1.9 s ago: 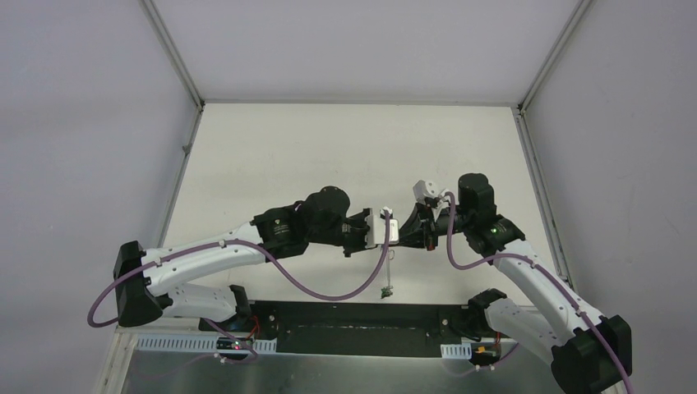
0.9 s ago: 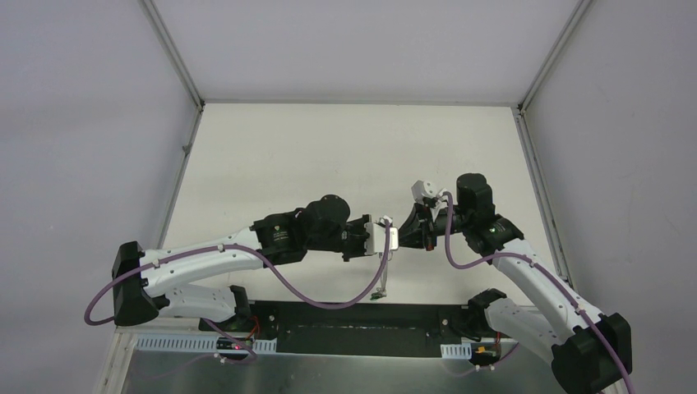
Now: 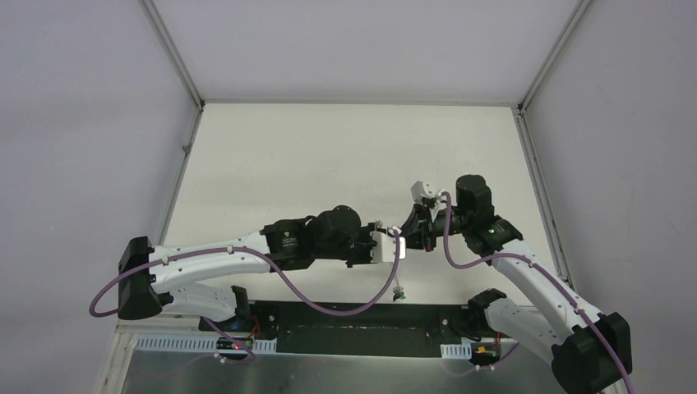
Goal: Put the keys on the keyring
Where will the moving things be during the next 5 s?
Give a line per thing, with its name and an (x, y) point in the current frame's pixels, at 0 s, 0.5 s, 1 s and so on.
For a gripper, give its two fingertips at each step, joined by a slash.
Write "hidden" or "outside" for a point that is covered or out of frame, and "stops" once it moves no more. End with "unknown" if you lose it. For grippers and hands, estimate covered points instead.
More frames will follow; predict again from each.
large metal keyring: (392, 254) (386, 254) (385, 254) (386, 253) (387, 254) (387, 254) (386, 253) (386, 253) (388, 253) (385, 253) (375, 250)
green-headed key: (399, 294) (378, 292) (372, 291) (379, 291) (380, 293) (377, 293) (378, 292) (379, 292) (383, 293) (373, 292) (372, 293)

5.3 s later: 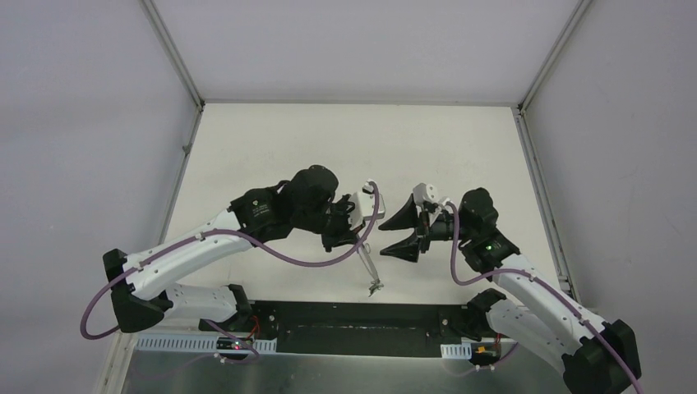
large metal keyring: (365, 254) (348, 253) (340, 251) (343, 251) (339, 255) (339, 254) (338, 254) (344, 255) (348, 256) stops
green-headed key: (375, 287) (355, 289) (347, 288) (357, 284) (350, 289) stops
robot's left gripper: (360, 241)/(360, 241) (341, 238)/(341, 238) (335, 240)/(335, 240) (337, 240)/(337, 240) (334, 243)/(334, 243) (334, 243)/(334, 243) (333, 244)/(333, 244) (340, 248)/(340, 248) (343, 247)/(343, 247) (343, 248)/(343, 248) (337, 231)/(347, 252)
robot's right gripper: (379, 251)/(378, 230) (357, 243)/(357, 229) (344, 242)/(345, 234) (342, 239)/(342, 233) (339, 246)/(340, 238) (356, 255)/(357, 234) (350, 256)/(351, 242) (347, 245)/(347, 237) stops

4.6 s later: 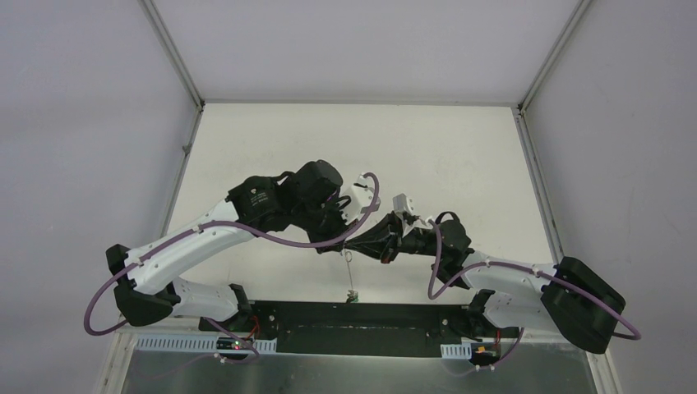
large metal keyring: (347, 257) (350, 251) (348, 250) (347, 250) (347, 250) (349, 251) (354, 249) (346, 249) (335, 246) (329, 245) (330, 249)
green-headed key: (352, 297) (348, 293) (337, 290) (328, 286) (329, 286) (334, 290) (357, 291) (348, 290) (330, 287) (321, 282) (331, 288)
blue-headed key: (343, 250) (345, 244) (347, 245) (347, 243) (347, 244) (349, 245) (349, 250) (339, 249) (325, 248) (316, 245) (315, 248)
robot's left gripper: (342, 246)/(343, 249) (335, 227)/(346, 249) (339, 227)/(346, 244) (343, 225)/(346, 242) (349, 230)/(348, 244) (348, 233)/(347, 242) (350, 238)/(350, 238) (341, 234)/(341, 234) (336, 240)/(336, 240) (326, 238)/(326, 238) (326, 243)/(326, 243)
robot's right gripper: (345, 244)/(345, 244) (349, 240)/(349, 240) (351, 238)/(351, 238) (351, 237)/(351, 237) (352, 237)/(352, 237) (352, 237)/(352, 237) (352, 238)/(352, 238) (353, 245)/(356, 226) (346, 241)/(348, 225) (339, 244)/(339, 235) (331, 244)/(330, 236)

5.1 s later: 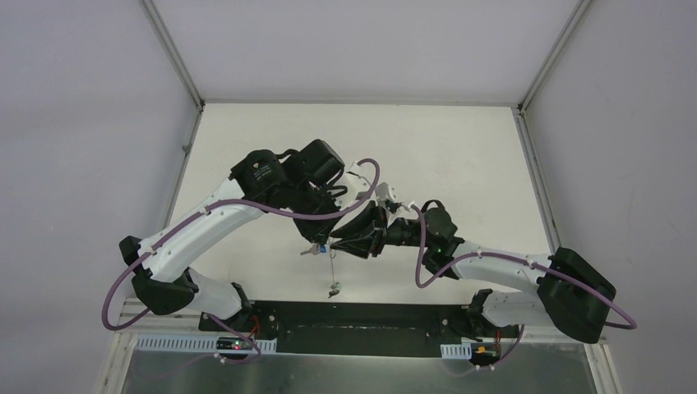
green-headed key: (334, 290) (346, 296) (350, 288) (345, 294) (349, 294) (349, 293) (349, 294) (350, 294) (349, 294) (346, 295) (352, 292)
blue-headed key: (315, 249) (316, 250) hidden (328, 248) (328, 248) (329, 248) (330, 247) (329, 246) (327, 247) (328, 251) (331, 251)
robot's left gripper: (326, 243)/(326, 243) (327, 245)/(327, 245) (323, 229)/(335, 247) (317, 234)/(325, 255) (322, 238)/(324, 254) (326, 244)/(327, 244) (328, 250)/(328, 250) (328, 253)/(328, 258) (322, 241)/(325, 252) (330, 241)/(331, 248) (331, 247)/(332, 250)

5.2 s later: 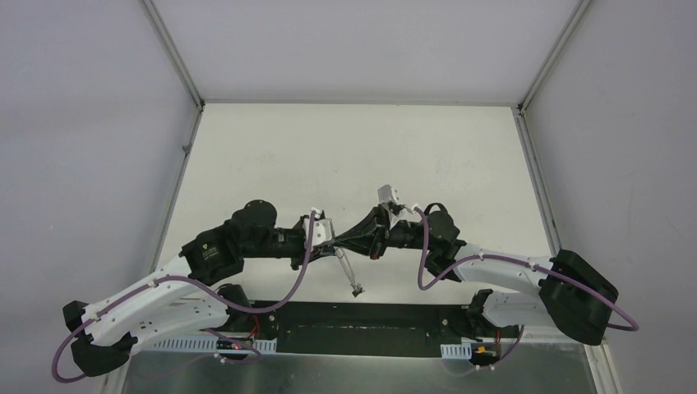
large metal keyring: (340, 254) (338, 254) (343, 255) (348, 256) (352, 252) (354, 247) stops
blue-headed key: (332, 250) (332, 249) (337, 248) (343, 250) (348, 245) (351, 240) stops
robot's left gripper: (334, 249)/(334, 252) (326, 238)/(331, 253) (324, 231)/(332, 250) (328, 226)/(336, 246) (320, 218)/(330, 233) (326, 215)/(331, 231) (331, 214)/(335, 228) (337, 218)/(339, 233) (347, 229)/(348, 237) (353, 231)/(354, 238) (354, 235)/(354, 235)
robot's right gripper: (332, 241)/(332, 241) (333, 242)/(333, 242) (340, 244)/(340, 244) (347, 245)/(347, 245) (350, 242)/(350, 242) (355, 232)/(355, 232) stops

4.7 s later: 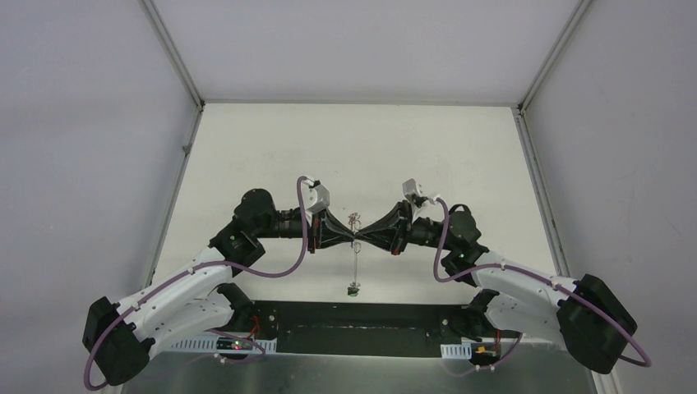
large metal keyring: (356, 248) (351, 246) (340, 245) (334, 252) (332, 259) (333, 263) (336, 260) (334, 259) (335, 260) (336, 261) (341, 260)
green-headed key: (353, 290) (360, 287) (354, 286) (346, 293) (343, 298) (348, 300) (359, 295) (351, 297) (345, 303) (344, 303) (352, 301)
blue-headed key: (353, 241) (347, 240) (332, 243) (325, 251) (323, 254) hidden (329, 251) (328, 250) (328, 254) stops
robot's left gripper: (355, 235)/(355, 236) (350, 232)/(350, 232) (336, 235)/(336, 235) (329, 245)/(329, 245) (327, 248)/(327, 248) (317, 238)/(322, 253) (315, 241)/(318, 261) (326, 244)/(327, 248) (326, 252)/(326, 254) (327, 255)/(327, 255) (332, 256)/(332, 256)
robot's right gripper: (355, 234)/(355, 234) (357, 242)/(357, 227) (351, 238)/(352, 226) (335, 246)/(334, 238) (327, 247)/(327, 247) stops

